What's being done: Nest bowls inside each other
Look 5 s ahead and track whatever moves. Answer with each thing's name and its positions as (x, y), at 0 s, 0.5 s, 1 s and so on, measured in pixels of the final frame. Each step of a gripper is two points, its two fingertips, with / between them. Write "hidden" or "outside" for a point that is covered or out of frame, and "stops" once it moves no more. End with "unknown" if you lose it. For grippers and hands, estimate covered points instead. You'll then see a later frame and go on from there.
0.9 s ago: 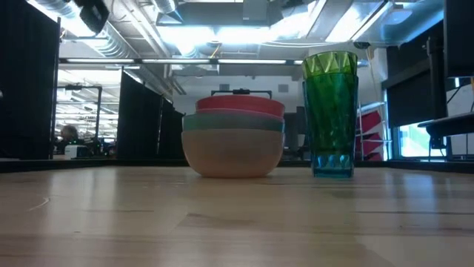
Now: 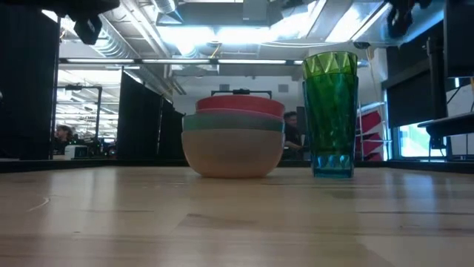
robot's left gripper: (119, 5)/(119, 5) outside outside outside outside outside (115, 7)/(115, 7) (123, 51)/(123, 51) (119, 61)/(119, 61) (122, 66)/(122, 66) (122, 66)/(122, 66)
robot's right gripper: outside (372, 18)/(372, 18) (365, 63)/(365, 63) (367, 63)/(367, 63) stops

